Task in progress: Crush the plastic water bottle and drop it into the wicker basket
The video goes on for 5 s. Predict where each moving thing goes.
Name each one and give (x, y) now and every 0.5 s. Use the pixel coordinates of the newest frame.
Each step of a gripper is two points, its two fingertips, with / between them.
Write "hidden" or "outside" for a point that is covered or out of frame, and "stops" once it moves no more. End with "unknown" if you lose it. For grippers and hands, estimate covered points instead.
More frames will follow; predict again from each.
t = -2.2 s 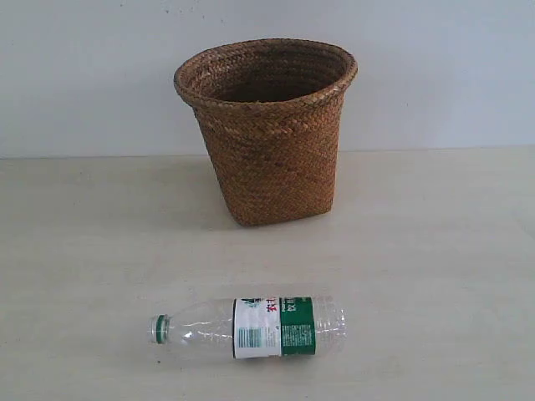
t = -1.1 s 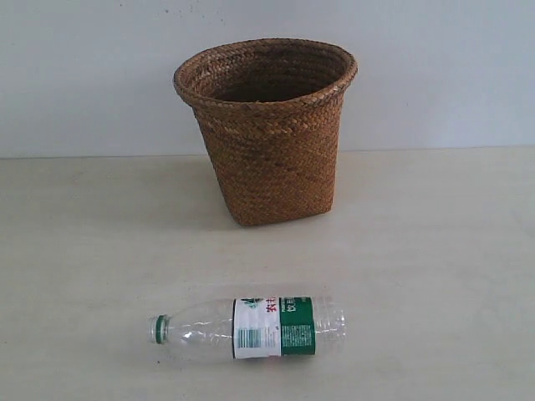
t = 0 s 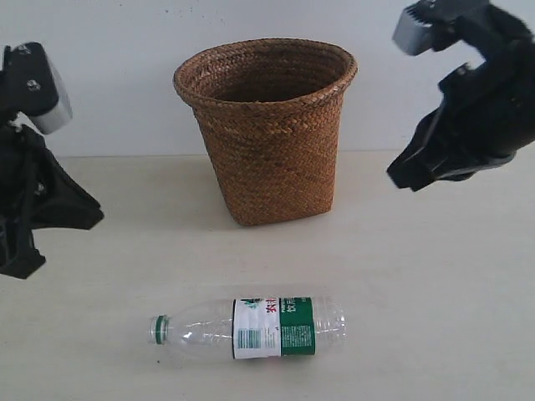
robot's left gripper: (95, 212)/(96, 216) (148, 285)/(148, 290) (161, 297)/(150, 364) (176, 309)/(161, 373) (175, 327)/(168, 358) (174, 327)/(169, 356) (174, 327)/(169, 356) (173, 327)/(168, 356) (173, 327)/(169, 355) (178, 325)/(175, 353) (177, 326)/(174, 354)
robot's right gripper: (393, 180)/(393, 180) (326, 253)/(326, 253) (301, 291)/(301, 290) (299, 291)/(299, 291) (297, 290)/(298, 289) (279, 276)/(279, 276) (241, 310)/(241, 310) (239, 329)/(239, 329) (244, 341)/(244, 341) (257, 320)/(257, 320) (281, 300)/(281, 300)

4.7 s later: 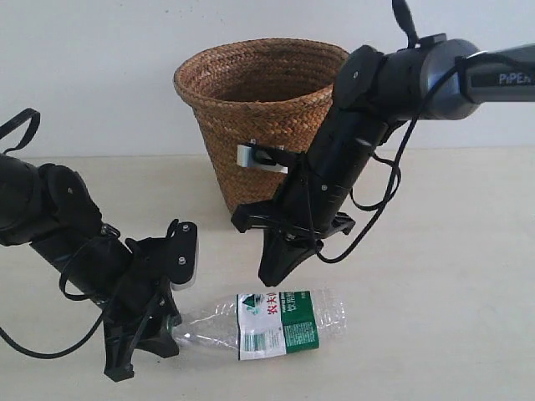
clear plastic water bottle: (255, 325) (254, 329) (253, 332) (254, 328) (275, 257) (279, 90) hidden hidden hidden hidden hidden
robot's left gripper: (177, 326)/(174, 354) (177, 326)/(173, 354) (177, 327)/(173, 355) (177, 328)/(173, 357) (191, 269)/(188, 298) outside/(225, 38) (219, 22)/(229, 38) (144, 107)/(146, 110) (67, 147)/(70, 149) (18, 154)/(21, 157) outside
robot's right gripper: (264, 280)/(264, 280) (282, 314)/(283, 314) (288, 337)/(288, 337) (281, 299)/(281, 299) (429, 204)/(429, 204) (461, 187)/(461, 187) (455, 184)/(455, 184) (496, 186)/(497, 186) outside outside outside

